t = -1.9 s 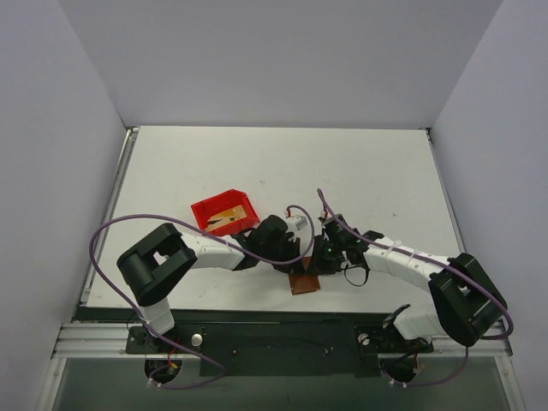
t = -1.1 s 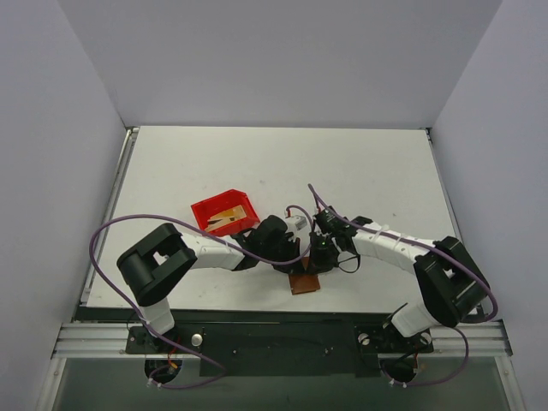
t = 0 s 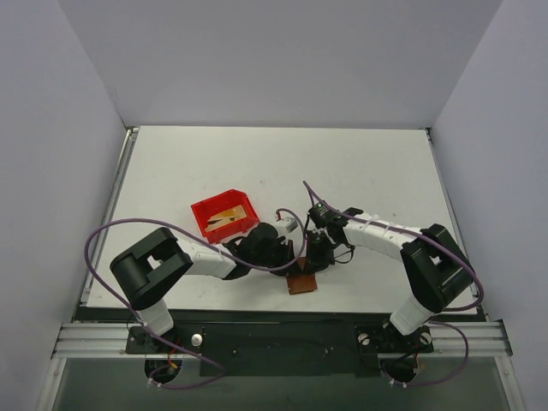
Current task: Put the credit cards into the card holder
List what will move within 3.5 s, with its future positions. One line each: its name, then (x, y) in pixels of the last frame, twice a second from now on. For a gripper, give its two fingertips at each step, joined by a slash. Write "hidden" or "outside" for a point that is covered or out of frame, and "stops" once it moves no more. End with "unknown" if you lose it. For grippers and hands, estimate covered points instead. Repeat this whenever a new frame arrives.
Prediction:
robot's left gripper: (301, 272)/(301, 272) (297, 265)/(299, 266) (289, 268)/(290, 268) (283, 260)/(285, 260) (259, 239)/(266, 240) (221, 230)/(247, 231) (212, 229)/(239, 228) (207, 227)/(235, 225)
robot's right gripper: (306, 276)/(306, 276) (305, 276)/(306, 276) (305, 275)/(305, 275) (299, 255)/(301, 255) (321, 242)/(328, 243) (326, 239)/(354, 243) (331, 238)/(360, 243) (329, 235)/(359, 239)

